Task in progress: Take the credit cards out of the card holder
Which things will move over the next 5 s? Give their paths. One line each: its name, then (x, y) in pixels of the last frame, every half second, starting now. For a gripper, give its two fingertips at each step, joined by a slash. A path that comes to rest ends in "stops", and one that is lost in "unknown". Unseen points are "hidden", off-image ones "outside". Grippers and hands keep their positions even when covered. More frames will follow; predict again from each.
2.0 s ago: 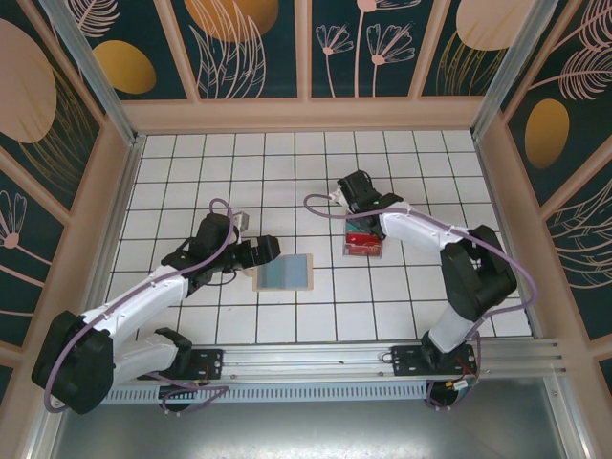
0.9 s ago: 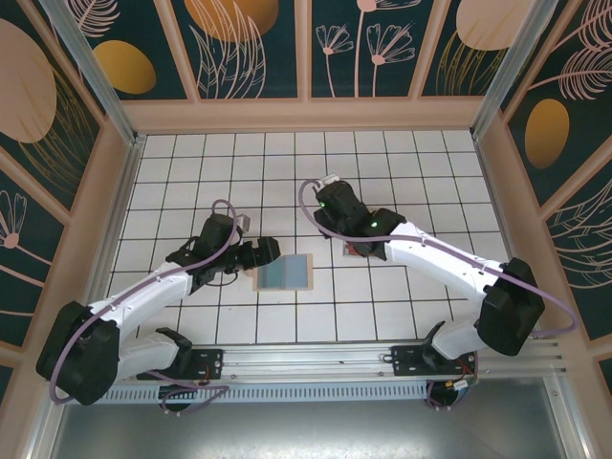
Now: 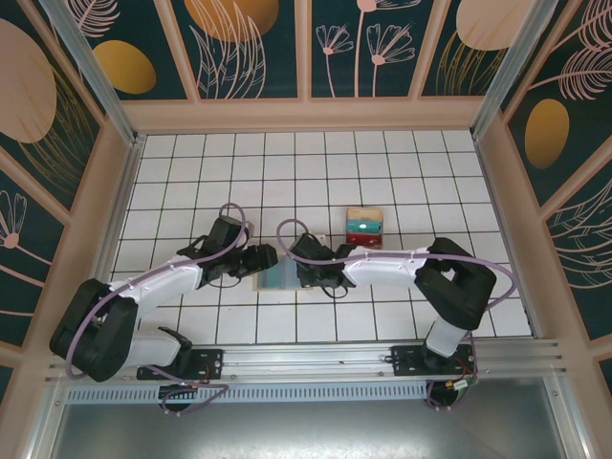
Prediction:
robot's left gripper: (259, 265)/(276, 259) (263, 271)/(280, 265) (260, 269)/(278, 265) (259, 271)/(277, 267) (267, 271)/(284, 267) (268, 271)/(292, 266) (267, 264)/(288, 259) (259, 268)/(262, 267) (260, 275)/(263, 274) stops
robot's right gripper: (307, 273)/(312, 272) (310, 276)/(310, 276) (310, 276)/(310, 276) (310, 276)/(310, 276) (309, 276)/(309, 276) (310, 275)/(310, 275) (308, 260)/(312, 260) (286, 263)/(289, 263) (283, 273)/(287, 273) stops

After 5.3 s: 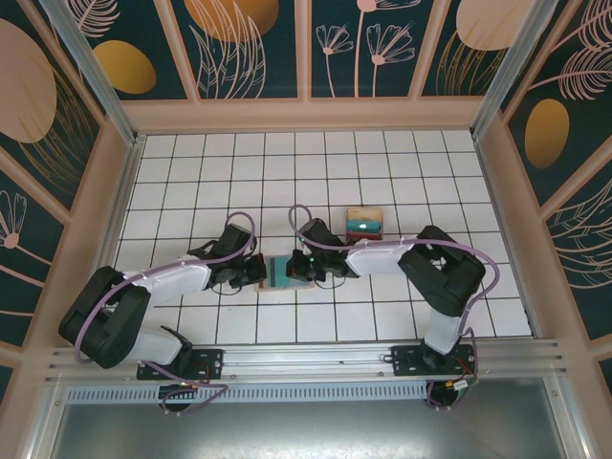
teal credit card: (281, 272) (288, 272) (290, 271) (292, 270) (295, 270) (300, 256) (303, 245) hidden hidden hidden hidden
robot's left gripper: (263, 274)/(264, 274) (263, 274)/(264, 274) (263, 274)/(264, 274) (263, 274)/(264, 274) (263, 274)/(264, 274) (263, 274)/(264, 274) (261, 273)/(266, 271) (254, 264)/(278, 257) (253, 258)/(280, 251) stops
robot's right gripper: (288, 273)/(289, 273) (296, 273)/(296, 273) (296, 272)/(297, 272) (300, 269)/(300, 269) (304, 270)/(304, 270) (315, 260)/(315, 260) (309, 245)/(309, 245) (322, 226)/(322, 226) (360, 220)/(361, 220) (367, 230)/(367, 230) (367, 228)/(367, 228)

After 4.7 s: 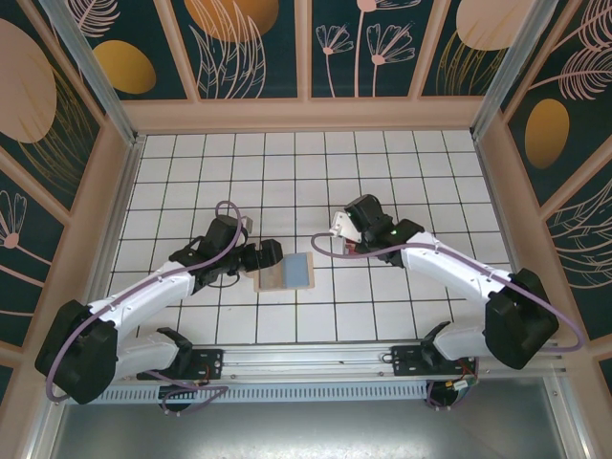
robot's right gripper: (368, 228)/(368, 227) (367, 231)/(367, 231) (368, 230)/(368, 230) (369, 226)/(369, 226) (369, 233)/(369, 233) (368, 233)/(368, 233) (369, 234)/(369, 233) (370, 236)/(370, 236) (372, 231)/(373, 229) (373, 228)/(376, 221) (339, 218)/(347, 211)

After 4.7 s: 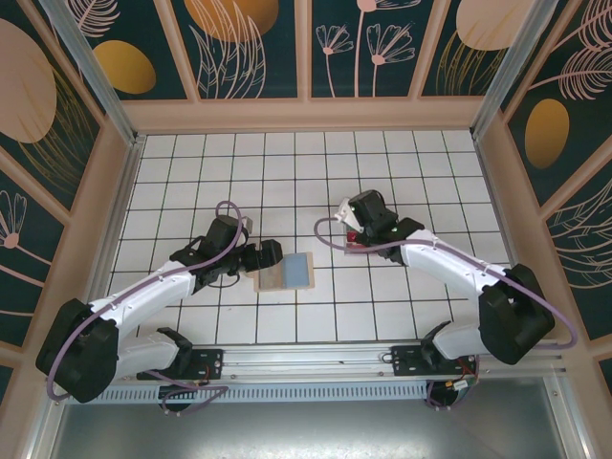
robot's left gripper: (251, 260)/(279, 252) (251, 262)/(275, 255) (258, 263)/(277, 256) (266, 270)/(278, 266) (261, 273)/(274, 270) (258, 273)/(271, 269) (258, 274)/(272, 271) (264, 274)/(282, 269) (271, 273)/(288, 268) (287, 264)/(301, 260) (272, 257)/(289, 253)
robot's right gripper: (370, 222)/(374, 215) (321, 229)/(330, 224) (311, 259)/(320, 258) (311, 270)/(318, 270) (312, 273)/(315, 273) stops

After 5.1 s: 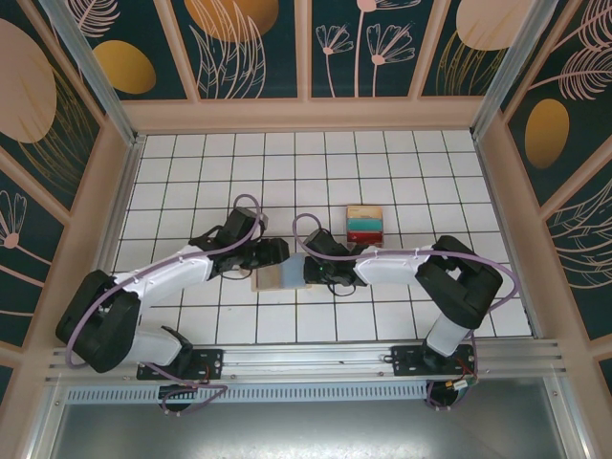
robot's left gripper: (269, 257)/(286, 252) (254, 270)/(272, 265) (257, 273)/(274, 269) (262, 274)/(279, 269) (264, 272)/(288, 265) (262, 269)/(288, 262) (254, 267)/(260, 265) (256, 275)/(259, 274) (259, 274)/(263, 273) stops
robot's right gripper: (309, 272)/(313, 273) (309, 273)/(313, 273) (309, 273)/(313, 273) (309, 273)/(313, 273) (309, 273)/(313, 273) (308, 272)/(314, 272) (294, 257)/(300, 258) (284, 266)/(288, 267) stops

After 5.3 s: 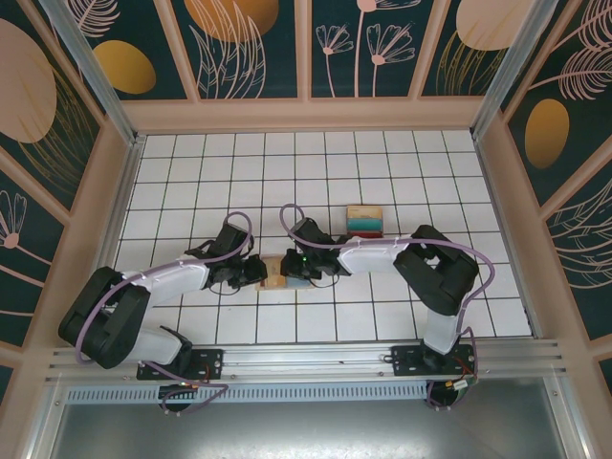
gold credit card: (275, 272) (275, 272) (277, 272) (284, 272) (284, 272) (298, 266) (322, 246) (334, 226) hidden hidden hidden
robot's left gripper: (262, 275)/(265, 274) (262, 275)/(265, 274) (263, 274)/(264, 274) (263, 274)/(264, 274) (263, 274)/(264, 274) (264, 274)/(264, 274) (259, 272)/(268, 269) (255, 255)/(282, 248) (255, 253)/(282, 246) (253, 251)/(280, 244) (248, 247)/(276, 241)
robot's right gripper: (284, 271)/(288, 271) (283, 272)/(285, 272) (286, 272)/(286, 272) (295, 272)/(296, 272) (292, 272)/(292, 272) (307, 267)/(307, 267) (329, 257)/(329, 257) (350, 221)/(350, 221) (367, 216)/(367, 216) (368, 211)/(368, 210) (365, 218)/(365, 218)

